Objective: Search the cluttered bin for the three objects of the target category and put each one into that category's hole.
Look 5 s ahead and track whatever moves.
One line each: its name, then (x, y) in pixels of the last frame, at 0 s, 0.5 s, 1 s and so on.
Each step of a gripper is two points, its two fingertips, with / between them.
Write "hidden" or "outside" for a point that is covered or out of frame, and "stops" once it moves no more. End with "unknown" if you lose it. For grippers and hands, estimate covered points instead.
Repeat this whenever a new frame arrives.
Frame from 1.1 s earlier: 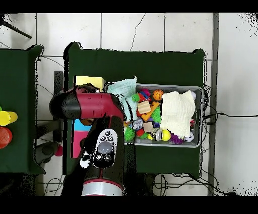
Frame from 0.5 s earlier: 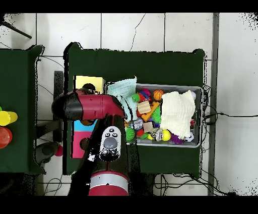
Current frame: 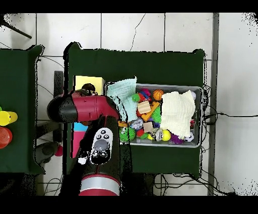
gripper: (90, 91)/(90, 91) (91, 91)/(91, 91) (93, 88)/(93, 88) (94, 84)/(94, 84) (94, 86)/(94, 86) (88, 89)/(88, 89) (87, 90)/(87, 90) (106, 88)/(106, 88) (138, 89)/(138, 89) (147, 94)/(147, 94) (134, 100)/(134, 100)

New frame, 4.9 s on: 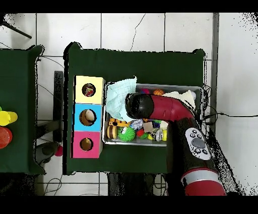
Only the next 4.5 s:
light blue cloth: (122, 99) (122, 99) (122, 99) (122, 99) (122, 99) (124, 99) (125, 100) (127, 100) (137, 112) (148, 127)
gripper: (137, 99)/(137, 99) (126, 102)/(132, 104) (124, 105)/(131, 107) (120, 109)/(127, 110) (122, 100)/(129, 100) (124, 93)/(131, 93) (125, 93)/(126, 93) (129, 99)/(129, 99) (142, 112)/(142, 112) (153, 129)/(153, 129)

